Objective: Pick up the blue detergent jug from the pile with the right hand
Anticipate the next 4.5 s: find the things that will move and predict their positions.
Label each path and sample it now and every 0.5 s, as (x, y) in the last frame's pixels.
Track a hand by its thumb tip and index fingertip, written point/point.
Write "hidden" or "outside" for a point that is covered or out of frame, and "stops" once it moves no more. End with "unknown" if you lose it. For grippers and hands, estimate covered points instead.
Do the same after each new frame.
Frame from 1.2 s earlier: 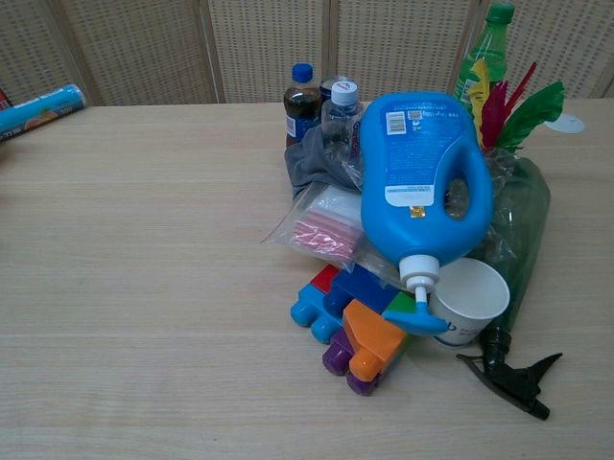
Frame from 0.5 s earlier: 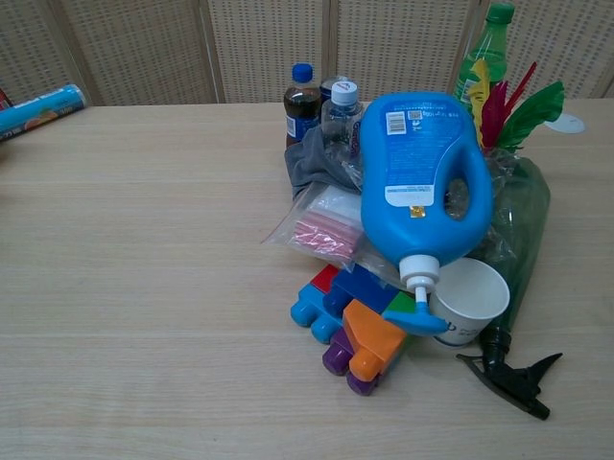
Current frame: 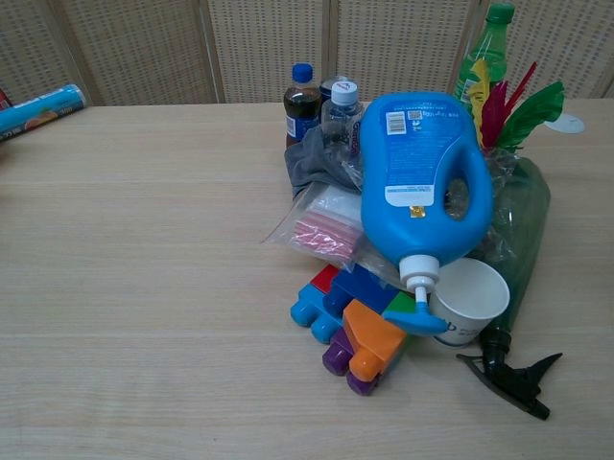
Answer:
blue detergent jug: (425, 188) (425, 188) (425, 188) (425, 188) (425, 188) (426, 187) (442, 181) (474, 178) (486, 171) (461, 26)
multicoloured toy block assembly: (354, 324) (354, 324) (354, 324) (354, 324) (354, 324) (354, 324) (390, 330) stops
white paper cup: (467, 301) (467, 301) (467, 301) (467, 301) (467, 301) (469, 296) (485, 295) stops
green spray bottle with black trigger: (510, 271) (510, 271) (510, 271) (510, 271) (510, 271) (510, 271) (522, 271) stops
right robot hand: outside (612, 257)/(498, 203) (560, 335)/(407, 293) (492, 307)/(345, 275) (451, 333)/(312, 333) (445, 328)/(331, 316) (456, 329)/(411, 312) (529, 315)/(475, 297) (554, 293)/(503, 261) (562, 120)/(522, 48)

